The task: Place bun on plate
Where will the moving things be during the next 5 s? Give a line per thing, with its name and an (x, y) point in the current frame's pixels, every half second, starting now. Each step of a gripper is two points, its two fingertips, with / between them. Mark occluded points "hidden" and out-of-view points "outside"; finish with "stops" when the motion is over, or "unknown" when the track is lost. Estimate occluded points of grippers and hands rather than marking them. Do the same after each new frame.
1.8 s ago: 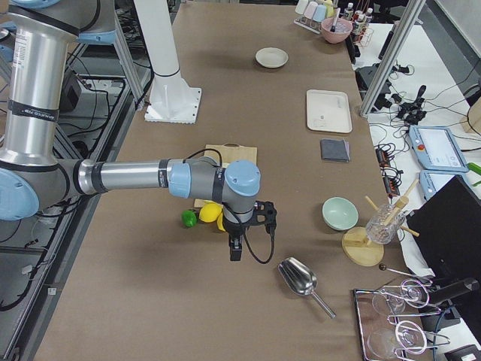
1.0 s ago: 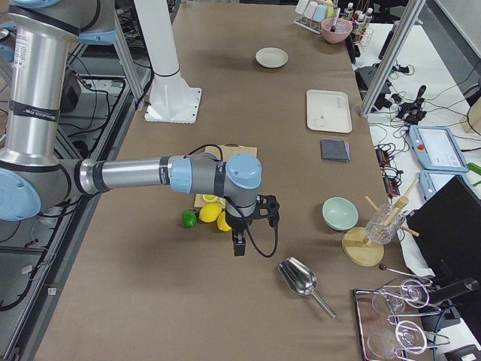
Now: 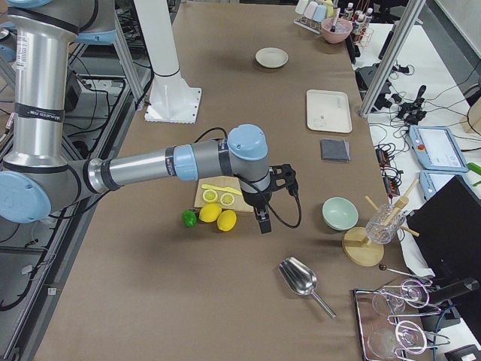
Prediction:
cream round plate: (271, 57) (271, 57) (271, 57) (271, 57) (271, 57) (271, 57) (272, 59) (274, 68) (275, 76) (275, 85) (268, 94)
robot's left gripper: outside outside (280, 2)/(277, 8) (278, 29)/(276, 33) (276, 43)/(274, 47) (274, 47)/(273, 49) (272, 50)/(271, 50) (274, 50)/(274, 50) (280, 60)/(280, 60) (273, 79)/(273, 79) (265, 88)/(265, 89)
robot's right gripper: (259, 206)/(265, 231) (258, 200)/(262, 225) (263, 186)/(264, 210) (263, 173)/(262, 193) (264, 164)/(263, 184) stops

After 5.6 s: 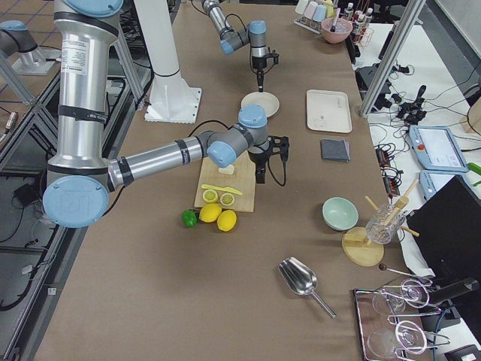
small white bun: (226, 168) (226, 168) (226, 168) (226, 168) (226, 168) (226, 168) (229, 161) (233, 152) (238, 141) (253, 110) (258, 105)
robot's left gripper: (261, 91)/(261, 91) (272, 70)/(272, 75) (292, 27)/(291, 34) (293, 8)/(292, 15) (292, 5)/(293, 12) (291, 5)/(291, 12) (291, 6)/(290, 12) (291, 6)/(290, 12) (289, 6)/(289, 13) (288, 6)/(288, 13) (283, 7)/(283, 14)
robot's right gripper: (264, 163)/(262, 182) (258, 153)/(256, 172) (242, 151)/(238, 168) (231, 156)/(229, 172) (227, 162)/(224, 178) (228, 164)/(225, 177) (230, 165)/(228, 176) (230, 166)/(230, 168) (241, 143)/(241, 144) (254, 113)/(254, 114) (263, 101)/(262, 104)

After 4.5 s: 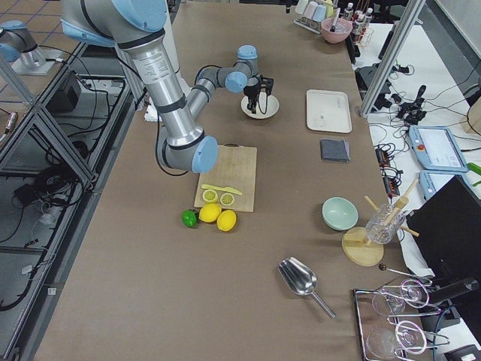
small white bun: (253, 109) (258, 105) (263, 101) (265, 100) stops
robot's left gripper: (288, 6)/(288, 13) (283, 7)/(283, 14) (277, 0)/(278, 7) outside/(275, 2) outside/(268, 0) outside outside stops
robot's right gripper: (254, 113)/(254, 114) (263, 100)/(262, 104) (265, 95)/(262, 106) (269, 91)/(266, 103) (278, 92)/(275, 104) (292, 112)/(292, 127) (295, 163)/(299, 184) (262, 215)/(262, 241) (253, 226)/(251, 253) (238, 245)/(235, 272) (237, 248)/(234, 275)

